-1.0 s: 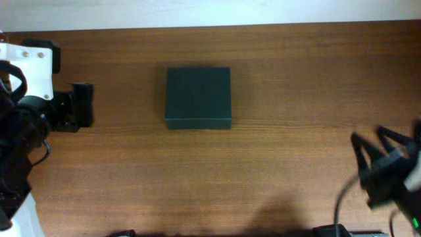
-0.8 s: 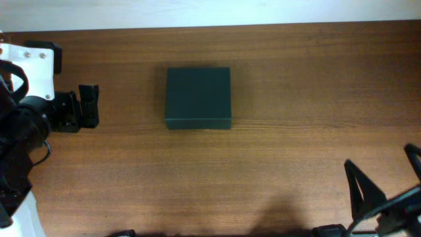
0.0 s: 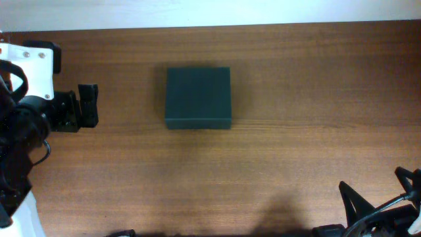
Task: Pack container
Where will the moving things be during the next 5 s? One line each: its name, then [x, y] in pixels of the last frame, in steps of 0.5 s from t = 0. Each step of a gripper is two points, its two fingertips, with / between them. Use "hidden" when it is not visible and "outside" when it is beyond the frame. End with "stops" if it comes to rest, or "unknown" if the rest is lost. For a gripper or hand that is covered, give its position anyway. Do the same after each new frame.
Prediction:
robot's left gripper: [44, 85]/[97, 88] [44, 85]/[96, 88] [44, 85]/[96, 88] [44, 85]/[96, 88] [44, 85]/[96, 88] [39, 73]/[94, 78] [87, 106]/[135, 115] [113, 139]/[152, 145] [118, 144]/[154, 150] stops
robot's right gripper: [341, 181]/[392, 167] [336, 156]/[385, 152] [303, 158]/[338, 155] [302, 161]/[336, 159] stops

